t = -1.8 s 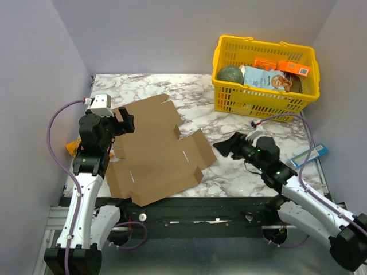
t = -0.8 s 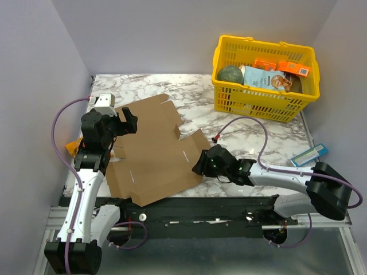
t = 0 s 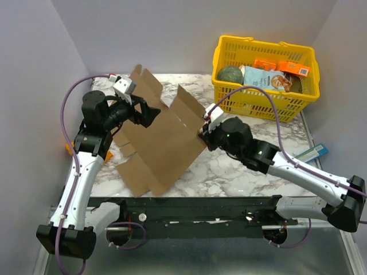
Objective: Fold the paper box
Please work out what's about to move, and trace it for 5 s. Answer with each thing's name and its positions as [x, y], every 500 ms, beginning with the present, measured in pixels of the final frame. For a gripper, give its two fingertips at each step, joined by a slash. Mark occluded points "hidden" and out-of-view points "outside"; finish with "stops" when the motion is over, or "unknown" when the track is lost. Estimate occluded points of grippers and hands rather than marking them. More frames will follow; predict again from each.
brown cardboard box blank: [159, 134] [167, 127] [168, 131] [167, 133] [168, 136] [169, 140] [168, 135] [169, 131] [170, 129] [174, 128] [201, 104]
robot's left gripper: [143, 98]/[159, 109] [155, 79]/[166, 101] [167, 88]/[176, 115] [186, 83]/[192, 109] [196, 90]/[198, 106] [197, 102]/[197, 104] [195, 102]/[195, 102] [186, 88]/[186, 88] [182, 87]/[182, 87] [171, 77]/[178, 87] [130, 63]/[154, 80]
robot's right gripper: [199, 134]/[199, 134] [203, 119]/[203, 119] [205, 123]/[205, 123] [205, 126]/[205, 126] [208, 128]/[208, 128] [212, 123]/[212, 123] [214, 118]/[233, 102] [221, 126]/[238, 115] [215, 125]/[229, 115] [215, 121]/[215, 121] [235, 92]/[235, 92]

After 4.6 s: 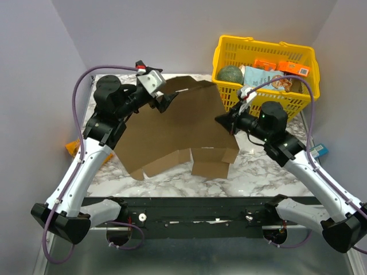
brown cardboard box blank: [175, 127] [208, 99] [199, 127] [202, 138] [191, 147] [185, 151] [183, 154] [182, 157] [180, 161] [179, 162] [177, 162]
robot's left gripper: [163, 71]/[178, 91] [125, 62]/[150, 77] [119, 62]/[145, 77] [164, 95]/[178, 105] [179, 150]/[184, 152] [178, 163]/[182, 164] [181, 161]/[187, 162] [173, 141]/[184, 143] [168, 116]/[180, 114] [175, 115]/[185, 110] [181, 114]/[190, 109]
robot's right gripper: [216, 117]/[216, 117] [237, 95]/[237, 95] [237, 115]/[237, 115] [236, 115]/[236, 115] [218, 123]/[218, 123] [211, 124]/[211, 124] [202, 125]/[202, 125] [203, 127]/[203, 127] [204, 127]/[204, 127] [202, 128]/[202, 128] [201, 129]/[201, 129]

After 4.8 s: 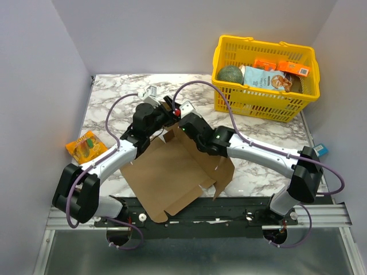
brown cardboard box blank: [178, 163] [176, 162] [175, 161] [173, 158] [169, 156] [168, 156] [168, 156] [169, 156] [171, 156] [174, 158] [185, 155]
robot's left gripper: [180, 112]/[190, 107] [186, 113]/[189, 111] [186, 114]/[186, 114] [173, 115]/[173, 115] [165, 112]/[165, 112] [164, 113]/[164, 113] [162, 115]/[162, 115] [164, 113]/[164, 113] [164, 113]/[166, 113] [160, 118]/[171, 118] [160, 140]/[170, 140]
robot's right gripper: [201, 129]/[201, 129] [197, 131]/[202, 128] [190, 143]/[205, 133] [180, 155]/[193, 153] [175, 144]/[185, 150] [177, 131]/[183, 141] [178, 126]/[181, 137] [174, 127]/[178, 139] [176, 125]/[180, 138] [181, 124]/[185, 138] [201, 119]/[205, 132]

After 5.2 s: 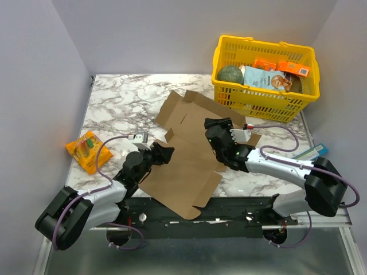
brown cardboard box blank: [190, 153] [189, 154] [189, 155] [189, 155] [186, 154] [184, 152] [181, 153] [180, 154] [183, 156] [186, 159] [186, 161]
robot's left gripper: [164, 147]/[174, 147] [167, 137]/[180, 139] [172, 111]/[186, 113] [174, 105]/[186, 109] [165, 109]/[177, 114] [152, 104]/[165, 109] [147, 96]/[161, 101] [155, 94]/[163, 96] [163, 101]/[163, 101] [173, 107]/[173, 107] [170, 109]/[170, 109]
robot's right gripper: [208, 119]/[212, 132] [224, 114]/[232, 128] [239, 119]/[252, 130] [241, 124]/[247, 127] [239, 123]/[239, 123] [232, 114]/[232, 114] [228, 117]/[228, 117] [226, 117]/[226, 117] [227, 109]/[239, 104] [223, 115]/[228, 121] [191, 124]/[196, 133]

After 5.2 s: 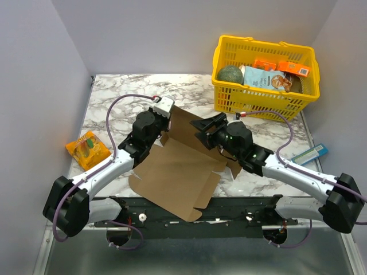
brown cardboard box blank: [185, 162] [186, 162] [195, 162] [201, 165] [207, 154] [207, 143] [210, 146] stops
robot's left gripper: [169, 110]/[169, 110] [168, 111]/[168, 111] [163, 112]/[173, 116] [155, 112]/[174, 120] [161, 127]/[176, 128] [155, 110]/[171, 109] [159, 122]/[172, 121] [177, 128]/[189, 128] [185, 123]/[195, 123] [167, 113]/[179, 114] [149, 112]/[163, 109]
robot's right gripper: [192, 122]/[195, 133] [198, 109]/[199, 123] [199, 115]/[199, 118] [201, 122]/[201, 122] [203, 123]/[203, 123] [202, 114]/[202, 114] [210, 119]/[210, 119] [213, 119]/[213, 119] stops

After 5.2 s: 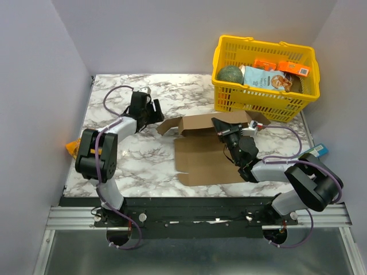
brown cardboard box blank: [212, 147] [213, 147] [215, 148] [215, 150] [214, 150] [216, 151] [218, 152] [220, 153] [223, 154] stops
robot's left gripper: [151, 119]/[163, 116] [160, 129]/[171, 128] [167, 124]/[177, 123] [150, 126]/[164, 124] [153, 143]/[166, 143] [167, 130]/[167, 131] [174, 130]/[174, 130] [188, 135]/[188, 135] [193, 145]/[193, 145] [179, 161]/[192, 167] [167, 153]/[180, 159]
robot's right gripper: [213, 119]/[213, 119] [212, 111]/[212, 111] [212, 111]/[212, 111] [213, 112]/[213, 112] [213, 113]/[213, 113] [213, 113]/[213, 113] [216, 112]/[216, 112] [218, 112]/[218, 112] [220, 116]/[220, 116] [219, 120]/[219, 120] [219, 121]/[219, 121]

